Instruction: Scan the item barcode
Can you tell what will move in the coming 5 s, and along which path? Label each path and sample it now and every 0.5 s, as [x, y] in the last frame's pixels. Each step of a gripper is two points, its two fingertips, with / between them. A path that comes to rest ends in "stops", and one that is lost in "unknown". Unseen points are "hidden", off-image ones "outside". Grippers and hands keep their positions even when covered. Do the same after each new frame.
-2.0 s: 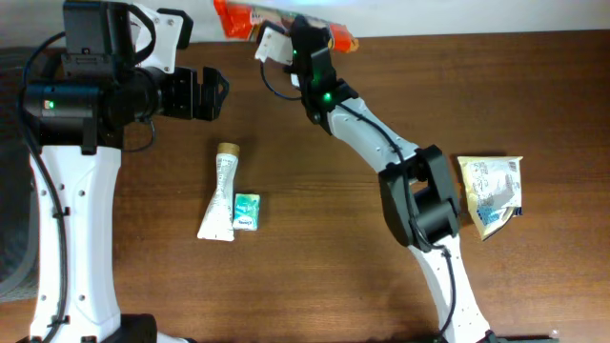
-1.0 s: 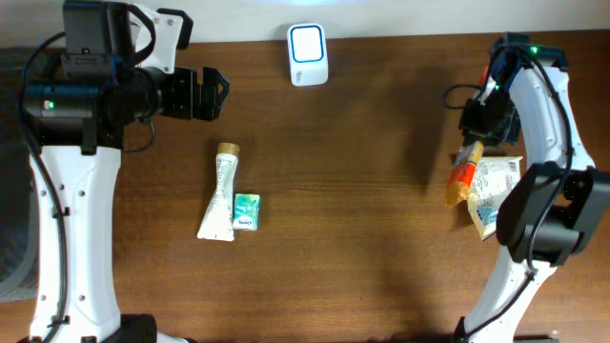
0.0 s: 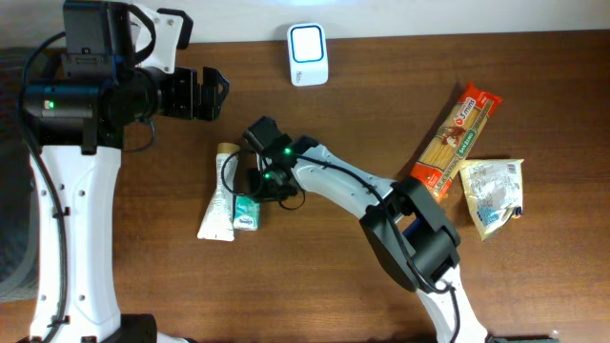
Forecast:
small teal tissue pack: [246, 212] [287, 209] [328, 207] [336, 207] [342, 187] [342, 175] [339, 160] [339, 121] [339, 98] hidden hidden
robot's right gripper: [251, 197]/[259, 197] [341, 175]/[341, 175] [304, 208]/[322, 194] [341, 176]/[357, 168] [339, 210]/[339, 210] [330, 186]/[356, 178] [339, 184]/[346, 185] [324, 150]/[324, 150] [362, 83]/[362, 83] [323, 74]/[323, 74] [318, 47]/[318, 47]

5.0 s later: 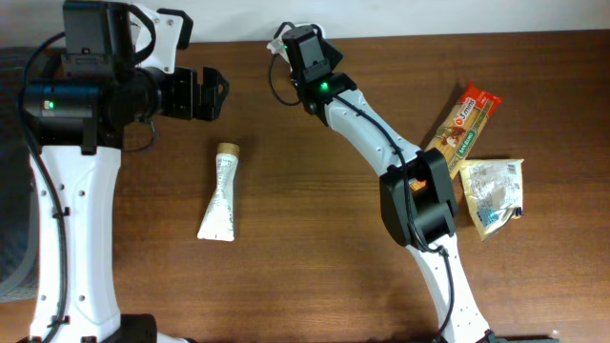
small teal tissue pack: hidden hidden hidden [305, 30] [403, 139] hidden [459, 191] [459, 191] [459, 191] hidden hidden
white tube with gold cap: [220, 194] [220, 194] [220, 194] [220, 194] [220, 194] [220, 194] [222, 194] [295, 185] [314, 183] [321, 144] [330, 96]
robot's right gripper: [318, 47]/[318, 47] [321, 44]/[321, 44] [312, 48]/[311, 45] [307, 35]/[307, 35] [392, 152]/[392, 152] [361, 125]/[401, 135] [210, 177]/[242, 173] [302, 178]/[316, 172] [316, 193]/[331, 186] [319, 186]/[319, 186] [347, 108]/[348, 108]

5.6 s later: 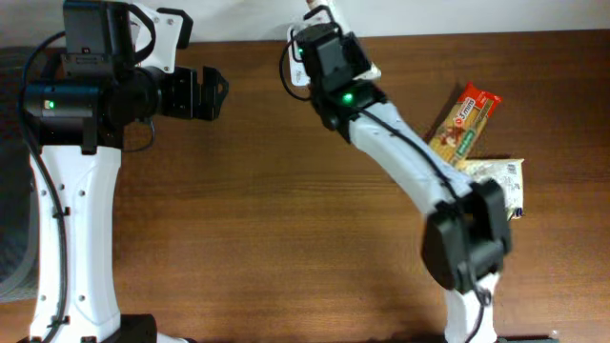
white tube with gold cap: [340, 38] [342, 41] [345, 42] [354, 58] [427, 131] [474, 163] stops
robot's left gripper: [174, 77]/[228, 85] [174, 76]/[228, 85] [174, 76]/[228, 85] [174, 76]/[228, 85] [174, 76]/[228, 85] [174, 76]/[228, 85] [174, 76]/[228, 85] [174, 77]/[228, 85] [174, 77]/[228, 85] [154, 164]/[213, 180] [169, 210]/[221, 220]
robot's right gripper: [344, 43]/[345, 42] [341, 52]/[341, 52] [335, 47]/[335, 47] [352, 47]/[353, 47] [467, 155]/[471, 157] [443, 110]/[497, 124] [494, 151]/[564, 155] [438, 205]/[488, 206] stops

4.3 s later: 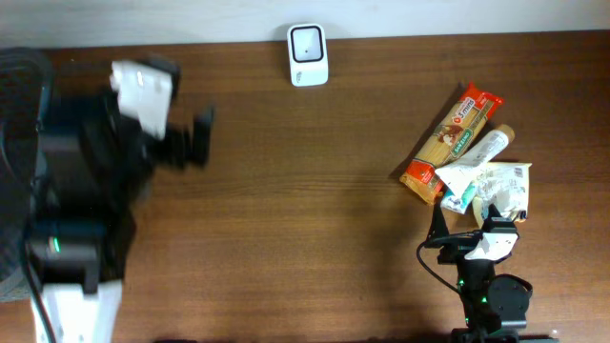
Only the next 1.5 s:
robot's left gripper: [150, 84]/[212, 104] [169, 209]/[221, 220] stops

